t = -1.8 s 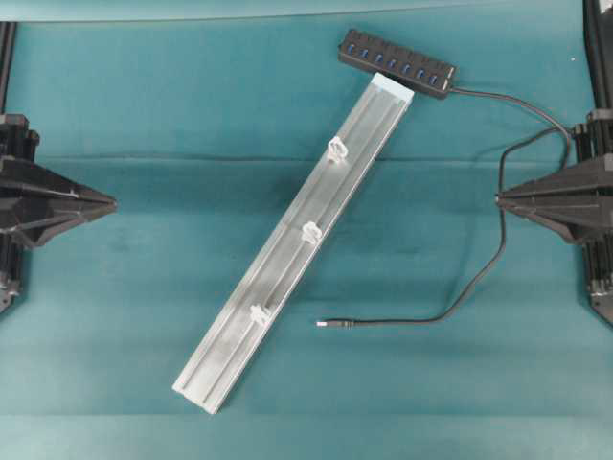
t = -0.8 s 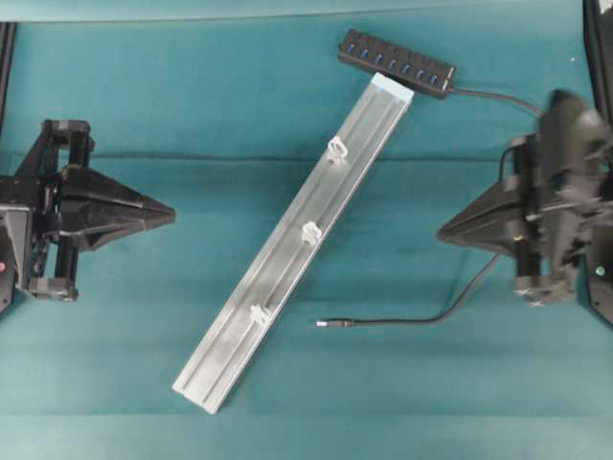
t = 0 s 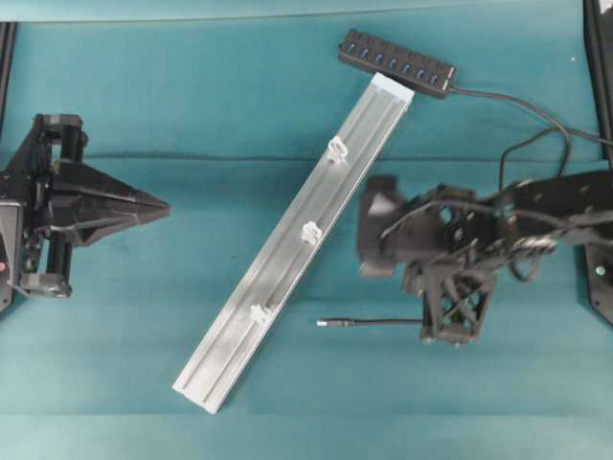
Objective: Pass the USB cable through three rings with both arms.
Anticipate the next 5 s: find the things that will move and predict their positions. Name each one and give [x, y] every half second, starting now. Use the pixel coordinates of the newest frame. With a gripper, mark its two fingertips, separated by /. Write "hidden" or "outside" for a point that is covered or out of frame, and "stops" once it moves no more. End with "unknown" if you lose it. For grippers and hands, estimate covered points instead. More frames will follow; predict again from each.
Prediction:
black USB cable: [501, 209] [501, 209] [501, 209] [501, 209] [501, 209] [501, 209] [501, 209] [497, 196] [493, 179] [496, 159] [509, 135]
robot's left gripper: [159, 206]/[159, 207] [155, 204]/[155, 204] [153, 203]/[153, 203] [150, 206]/[150, 206] [143, 202]/[143, 202] [134, 195]/[134, 195] [134, 195]/[134, 195] [134, 194]/[134, 194] [129, 192]/[129, 192] [121, 186]/[121, 186] [117, 185]/[117, 185]
robot's right gripper: [407, 288]/[407, 279] [404, 325]/[406, 262] [387, 326]/[389, 267] [377, 334]/[379, 277] [380, 350]/[379, 294] [381, 348]/[379, 294] [378, 327]/[378, 318] [380, 326]/[380, 318] [385, 292]/[384, 284] [398, 247]/[396, 238] [416, 183]/[413, 174]

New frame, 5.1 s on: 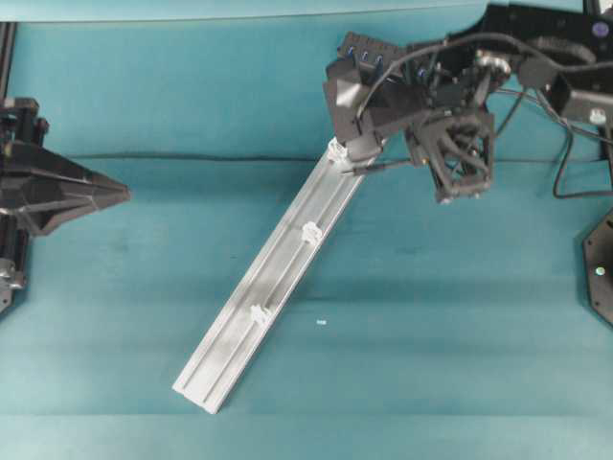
black USB cable: [512, 130] [525, 96] [532, 93] [532, 94] [532, 94] [532, 94] [532, 94] [519, 98] [517, 98] [512, 100] [508, 103]
robot's left gripper: [118, 186]/[118, 186] [113, 174]/[110, 202] [134, 151]/[130, 214] [203, 150]/[209, 202] [212, 149]/[219, 199] [212, 149]/[219, 198] [212, 147]/[219, 197] [212, 147]/[219, 197] [212, 147]/[219, 197] [213, 144]/[221, 193] [246, 124]/[263, 170]
robot's right gripper: [417, 164]/[415, 155] [414, 89]/[411, 80] [423, 58]/[419, 49] [422, 80]/[417, 73] [430, 68]/[425, 61] [423, 70]/[418, 63] [415, 81]/[410, 74] [394, 105]/[389, 98] [388, 113]/[382, 107] [373, 126]/[368, 120] [364, 134]/[359, 128]

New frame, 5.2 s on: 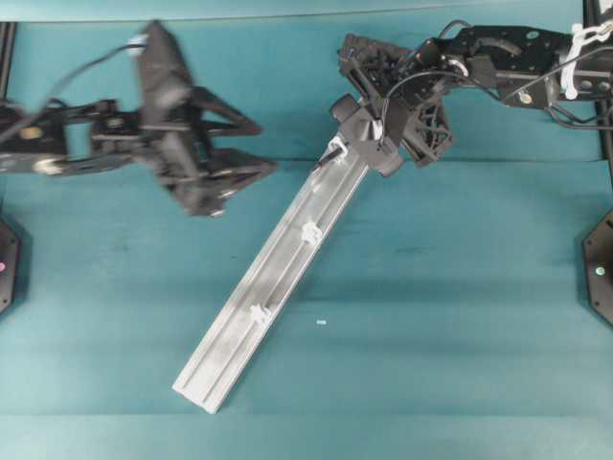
black USB cable: [506, 103] [506, 103] [506, 103] [506, 103] [506, 103] [506, 103] [506, 103] [506, 103] [504, 103] [497, 101] [479, 96]
robot's left gripper: [265, 121]/[286, 167] [298, 134]/[325, 177] [308, 138]/[337, 176] [320, 143]/[348, 181] [329, 156]/[355, 193] [330, 156]/[352, 187] [332, 170]/[335, 175] [334, 165]/[337, 170] [330, 163]/[333, 168] [324, 164]/[327, 169] [310, 182]/[313, 187]
robot's right gripper: [364, 135]/[358, 128] [364, 135]/[359, 129] [362, 139]/[357, 133] [362, 140]/[357, 134] [362, 140]/[357, 134] [362, 140]/[357, 134] [361, 141]/[356, 134] [360, 139]/[355, 132] [359, 141]/[351, 130] [359, 141]/[334, 93] [368, 141]/[345, 92]

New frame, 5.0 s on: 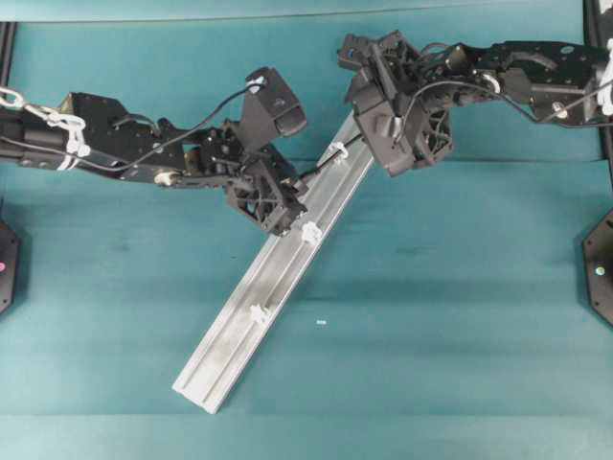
black USB cable: [479, 96] [471, 96] [469, 96] [469, 96] [469, 96] [469, 96] [469, 96] [469, 97] [467, 99] stops
robot's left gripper: [310, 182]/[313, 187] [308, 185]/[312, 190] [309, 184]/[313, 190] [310, 184]/[314, 190] [310, 184]/[314, 189] [296, 176]/[316, 205] [255, 171]/[285, 211] [220, 168]/[248, 210] [213, 168]/[241, 210] [205, 168]/[232, 210] [205, 167]/[232, 209]
robot's right gripper: [368, 141]/[345, 92] [354, 161]/[328, 113] [341, 175]/[317, 127] [337, 176]/[317, 137] [330, 162]/[326, 155] [330, 164]/[326, 157] [337, 168]/[332, 162] [341, 172]/[335, 166] [346, 178]/[340, 173] [344, 189]/[338, 184] [341, 192]/[335, 187]

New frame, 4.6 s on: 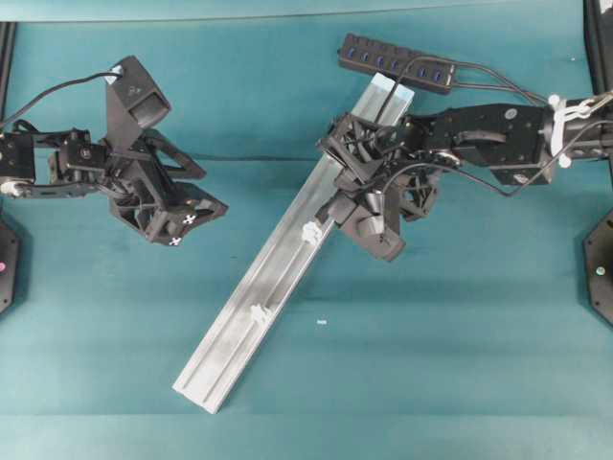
black USB cable: [465, 102] [464, 103] [463, 105] [461, 107] [457, 111] [453, 114] stops
robot's left gripper: [205, 168]/[232, 210] [204, 167]/[231, 209] [203, 167]/[229, 209] [203, 167]/[229, 209] [217, 187]/[241, 230] [246, 205]/[271, 244] [276, 212]/[302, 248] [293, 233]/[320, 269] [292, 228]/[320, 262] [295, 229]/[322, 261] [309, 241]/[314, 247]
robot's right gripper: [344, 190]/[338, 185] [341, 192]/[335, 186] [340, 194]/[334, 189] [336, 206]/[330, 201] [324, 215]/[318, 210] [320, 223]/[314, 218] [321, 221]/[314, 216] stops

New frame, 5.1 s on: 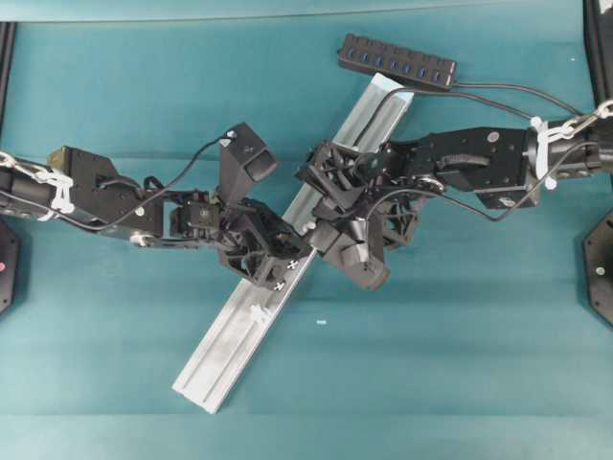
black USB cable: [452, 115] [452, 115] [448, 119] [444, 124] [443, 126] [443, 126] [443, 126] [443, 126] [443, 126] [441, 129] [440, 133]
robot's left gripper: [309, 241]/[314, 247] [309, 241]/[314, 247] [294, 252]/[298, 257] [281, 263]/[284, 268] [280, 267]/[284, 271] [281, 266]/[285, 270] [281, 267]/[285, 271] [282, 267]/[285, 271] [260, 247]/[287, 280] [217, 241]/[241, 275] [192, 247]/[205, 286]
robot's right gripper: [321, 217]/[315, 212] [322, 219]/[313, 211] [338, 233]/[302, 189] [328, 249]/[292, 204] [321, 264]/[284, 222] [313, 271]/[277, 231] [295, 253]/[290, 248] [290, 251]/[285, 245] [290, 248]/[285, 242] [293, 256]/[288, 251] [292, 264]/[287, 259]

